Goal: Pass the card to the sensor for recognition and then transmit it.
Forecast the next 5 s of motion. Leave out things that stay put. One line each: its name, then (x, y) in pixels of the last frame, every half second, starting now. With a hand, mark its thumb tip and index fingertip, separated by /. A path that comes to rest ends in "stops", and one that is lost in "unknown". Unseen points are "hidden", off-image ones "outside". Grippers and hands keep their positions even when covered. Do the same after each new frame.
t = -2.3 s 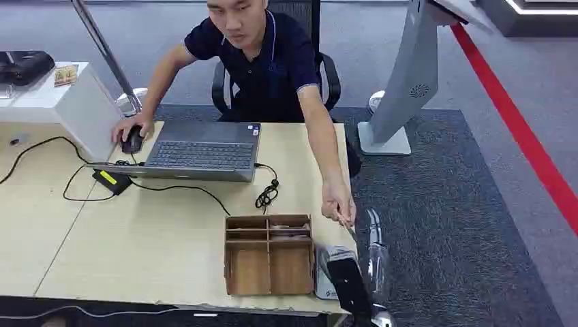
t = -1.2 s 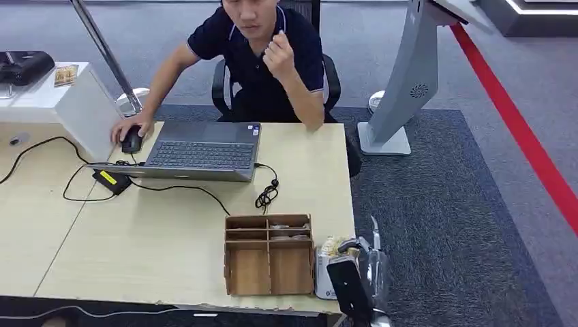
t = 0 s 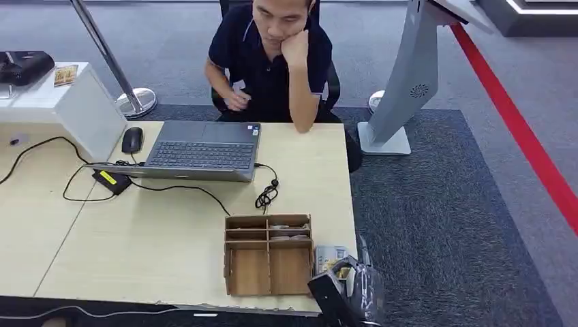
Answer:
yellow printed card: (337, 268) (334, 275) (333, 281) (331, 287) (329, 291) (327, 249) (313, 214) (297, 184) (280, 164) (263, 144) hidden
robot hand: (333, 274)/(331, 270) (330, 280)/(328, 276) (329, 285)/(327, 281) (327, 291)/(326, 288) (326, 294)/(324, 291) (326, 256)/(324, 250) (315, 221)/(310, 216) (304, 198)/(302, 188) (295, 192)/(302, 171) (285, 186)/(302, 154) (285, 198)/(308, 158)
human hand on the left: (248, 98)/(244, 106) (278, 120)/(276, 126) (284, 119)/(282, 126) (274, 121)/(272, 127) (269, 122)/(267, 127) (267, 122)/(266, 127) (267, 123)/(264, 128) (266, 123)/(264, 128) outside outside outside
human hand on the right: (306, 31)/(296, 37) (314, 30)/(304, 35) (319, 32)/(309, 36) (318, 31)/(307, 36) (315, 31)/(305, 36) (315, 32)/(305, 37) (301, 30)/(292, 34) (285, 43)/(279, 46) (269, 77)/(267, 83) (253, 111)/(255, 119) (264, 93)/(264, 101)

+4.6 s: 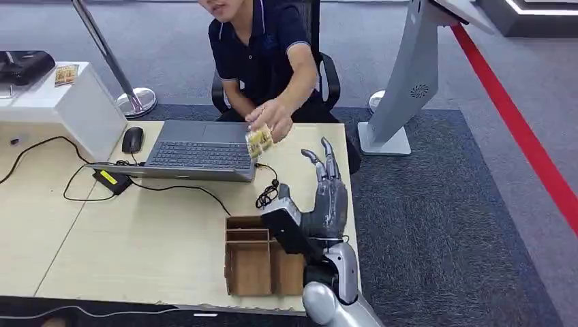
robot hand: (284, 185)/(303, 151) (285, 201)/(309, 160) (287, 217)/(315, 170) (289, 233)/(322, 179) (293, 236)/(322, 185) (297, 236)/(318, 192) (299, 235)/(311, 202) (298, 236)/(310, 204) (295, 240)/(307, 207) (291, 245)/(302, 212) (288, 247)/(298, 214)
human hand on the right: (249, 118)/(253, 126) (267, 87)/(267, 95) (285, 56)/(281, 63) (303, 24)/(294, 32) (301, 23)/(292, 31) stops

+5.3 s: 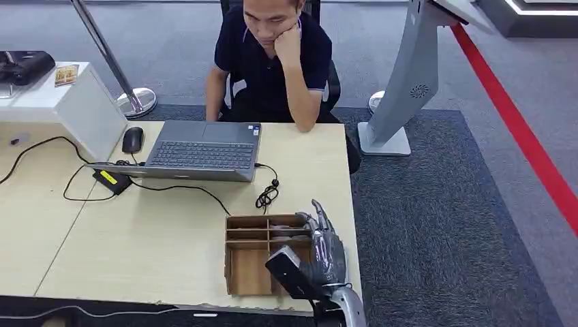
robot hand: (286, 247)/(296, 213) (284, 246)/(295, 212) (284, 244)/(296, 208) (284, 239)/(298, 204) (289, 238)/(304, 201) (292, 238)/(306, 204) (293, 238)/(305, 209) (293, 238)/(303, 211) (292, 238)/(303, 210) (289, 239)/(299, 212) (290, 239)/(298, 217)

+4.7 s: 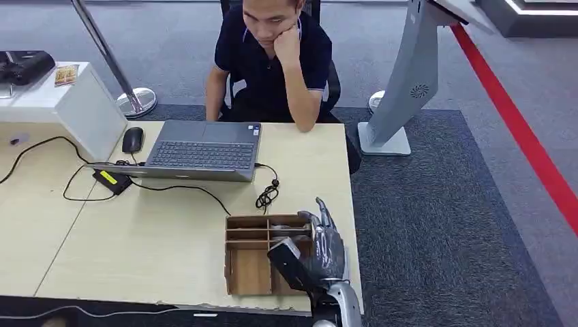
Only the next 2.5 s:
robot hand: (288, 239)/(298, 213) (291, 238)/(298, 220) (293, 237)/(297, 225) (294, 235)/(296, 228) (324, 227)/(321, 220) (342, 222)/(336, 216)
human hand on the right: (296, 23)/(288, 31) (296, 23)/(288, 31) (296, 23)/(288, 31) (297, 23)/(289, 31) (303, 22)/(297, 26) (306, 22)/(302, 23)

